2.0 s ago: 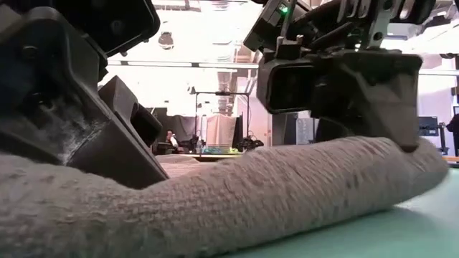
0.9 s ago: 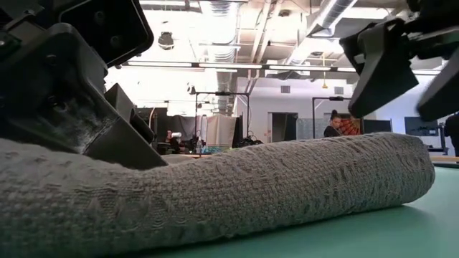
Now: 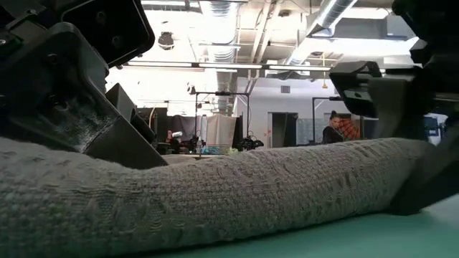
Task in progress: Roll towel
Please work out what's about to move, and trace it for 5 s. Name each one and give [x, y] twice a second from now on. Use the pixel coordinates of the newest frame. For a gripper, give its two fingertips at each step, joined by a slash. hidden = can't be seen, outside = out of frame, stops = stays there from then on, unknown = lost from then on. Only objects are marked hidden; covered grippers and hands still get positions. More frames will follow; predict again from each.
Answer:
grey woven towel: [201, 197] [212, 188] [189, 169] [179, 165] [179, 185] [181, 198] [183, 201] [179, 203] [178, 196] [184, 163] [177, 158]
robot's left gripper: [140, 228]/[140, 228] [82, 157]/[82, 157] [207, 117]/[207, 117] outside [237, 161]/[237, 161] [215, 219]/[215, 219] [188, 226]/[188, 226] [191, 231]/[191, 231] [194, 194]/[194, 194] [221, 97]/[221, 97] [236, 92]/[236, 92]
robot's right gripper: [373, 215]/[343, 196] outside/[457, 234] [363, 180]/[362, 188] [370, 194]/[370, 200] [362, 191]/[361, 207] [387, 140]/[383, 186] [396, 79]/[338, 104] [428, 175]/[344, 150] [365, 217]/[331, 201] [423, 175]/[409, 182] [347, 151]/[345, 158]

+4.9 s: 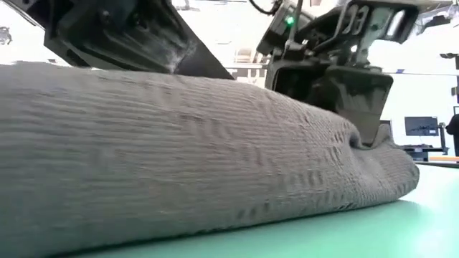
grey woven towel: [176, 156] [180, 165] [183, 172] [183, 174] [183, 176] [183, 177] [183, 177] [190, 180] [197, 169] [203, 165] [215, 176]
robot's left gripper: [236, 91]/[236, 91] [264, 97]/[264, 97] [256, 154]/[256, 154] [246, 165]/[246, 165] [238, 164]/[238, 164] [236, 166]/[236, 166] [236, 162]/[236, 162] [194, 120]/[194, 120] [210, 53]/[210, 53] [263, 80]/[263, 80] [258, 170]/[258, 170]
robot's right gripper: [354, 147]/[351, 154] [361, 201]/[360, 207] [330, 178]/[327, 195] [333, 115]/[324, 146] [333, 56]/[310, 67] [351, 142]/[310, 122] [338, 190]/[308, 178] [372, 189]/[366, 191] [349, 175]/[347, 178] [338, 179]/[336, 182] [342, 158]/[334, 183]

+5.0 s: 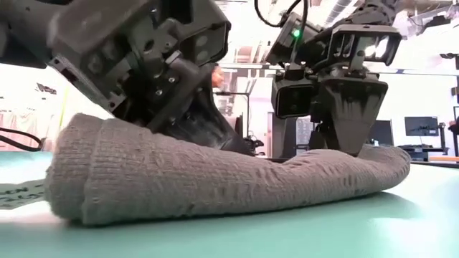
grey woven towel: [215, 176] [217, 179] [208, 181] [197, 181] [196, 180] [209, 178] [220, 174] [235, 170] [240, 174] [243, 178] [243, 177]
robot's left gripper: [258, 170]/[258, 170] [238, 203]/[238, 203] [235, 207]/[235, 207] [236, 206]/[236, 206] [235, 89]/[235, 89] [207, 60]/[207, 60] [230, 68]/[230, 68] [281, 57]/[281, 56] [269, 134]/[276, 127] [262, 179]/[271, 179] [242, 220]/[242, 220]
robot's right gripper: [342, 158]/[334, 183] [361, 100]/[332, 122] [377, 154]/[336, 142] [382, 206]/[337, 185] [388, 232]/[381, 231] [437, 216]/[429, 220] [457, 199]/[452, 207] [408, 186]/[406, 193] [395, 182]/[393, 189] [392, 183]/[389, 190] [432, 157]/[420, 178]

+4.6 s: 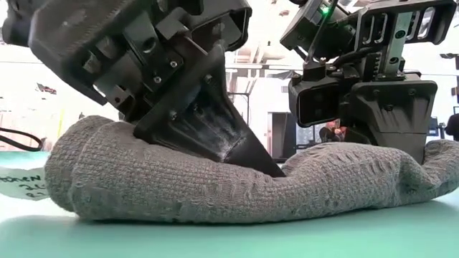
grey woven towel: [244, 179] [243, 177] [241, 174] [240, 173] [238, 173] [231, 171] [238, 164] [235, 163] [227, 166] [222, 165] [217, 163]
robot's left gripper: [262, 187]/[269, 189] [238, 224]/[238, 224] [223, 225]/[223, 225] [224, 224]/[225, 224] [219, 207]/[220, 199] [237, 84]/[236, 66] [244, 95]/[242, 77] [239, 129]/[238, 116] [230, 158]/[232, 148] [249, 89]/[254, 68] [228, 95]/[234, 82]
robot's right gripper: [391, 183]/[389, 190] [448, 152]/[428, 172] outside/[410, 85] outside/[380, 124] [449, 243]/[373, 197] [426, 196]/[415, 196] [411, 193]/[405, 198] [372, 184]/[369, 190] [344, 179]/[343, 184] [347, 182]/[346, 187] [328, 174]/[327, 179]

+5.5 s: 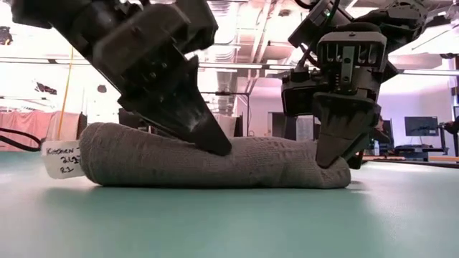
grey woven towel: [212, 161] [224, 162] [237, 162] [237, 163] [229, 163] [220, 163] [219, 161] [233, 156] [232, 156] [229, 160] [228, 160]
robot's left gripper: [219, 144]/[226, 143] [216, 180]/[219, 180] [221, 194]/[221, 194] [223, 191]/[223, 191] [224, 191]/[225, 190] [218, 188]/[220, 178] [182, 127]/[181, 119] [200, 74]/[199, 68] [217, 119]/[217, 115] [210, 156]/[211, 155] [205, 168]/[205, 168]
robot's right gripper: [310, 169]/[310, 174] [311, 170]/[312, 178] [360, 153]/[356, 171] [389, 70]/[353, 74] [335, 152]/[315, 137] [308, 190]/[305, 187] [319, 197]/[316, 198] [312, 152]/[310, 156] [304, 168]/[304, 172] [303, 165]/[305, 178] [324, 129]/[323, 150]

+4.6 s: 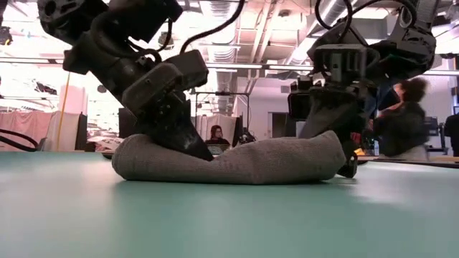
grey woven towel: [228, 161] [228, 160] [228, 160] [224, 161] [218, 158] [229, 154] [231, 152] [225, 153] [224, 156] stops
robot's left gripper: [209, 159]/[210, 159] [204, 170]/[204, 170] [204, 169]/[204, 169] [203, 168]/[203, 168] [205, 151]/[205, 151] [197, 138]/[197, 138] [196, 129]/[195, 125] [206, 104]/[204, 99] [206, 127]/[205, 126] [200, 163]/[200, 163] [205, 132]/[205, 132]
robot's right gripper: [303, 159]/[306, 176] [321, 107]/[316, 126] [332, 114]/[313, 110] [312, 175]/[292, 152] [295, 179]/[293, 178] [321, 166]/[317, 169] [322, 152]/[321, 157] [309, 178]/[309, 182] [303, 189]/[305, 193] [299, 186]/[305, 200] [295, 195]/[299, 201]

